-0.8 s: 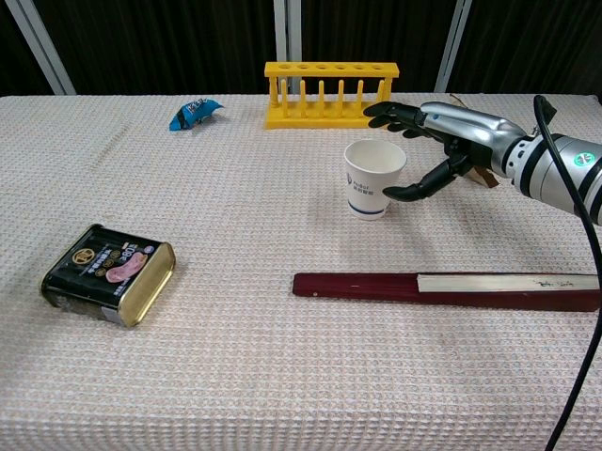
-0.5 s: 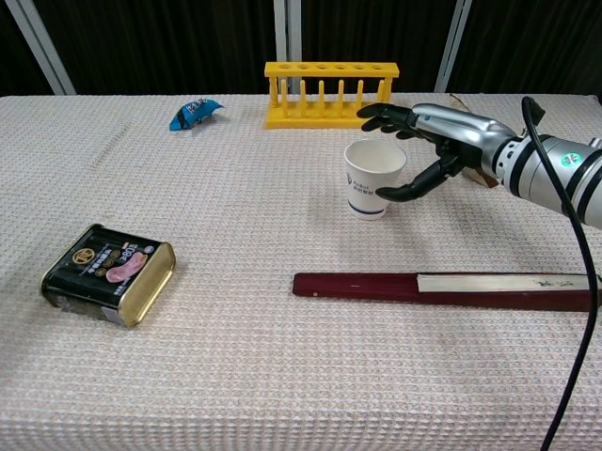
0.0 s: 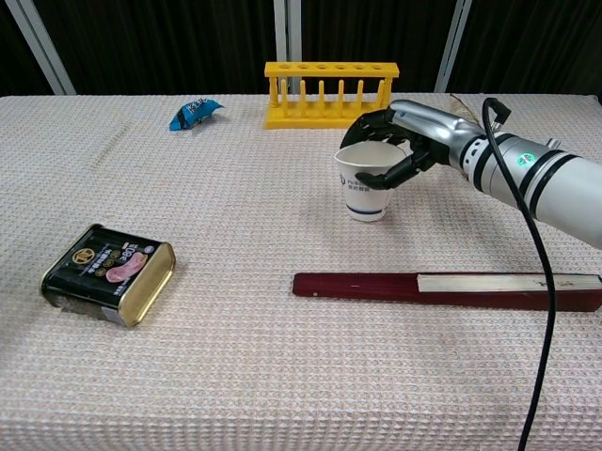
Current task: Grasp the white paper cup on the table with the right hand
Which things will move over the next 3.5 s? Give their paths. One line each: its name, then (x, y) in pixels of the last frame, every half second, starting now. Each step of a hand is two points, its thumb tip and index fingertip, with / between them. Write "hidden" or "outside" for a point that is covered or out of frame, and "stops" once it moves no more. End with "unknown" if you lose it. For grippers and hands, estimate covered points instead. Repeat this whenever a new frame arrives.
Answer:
white paper cup: (369, 179) (359, 166) (386, 188) (405, 202) (401, 200) (388, 190) (370, 175) (372, 195)
five-fingered robot hand: (357, 176)/(341, 148) (362, 150)/(352, 126) (386, 199)/(374, 137) (427, 215)/(381, 135) (409, 235)/(357, 187) (374, 222)/(351, 192) (338, 178)/(325, 157) (348, 199)/(328, 151)

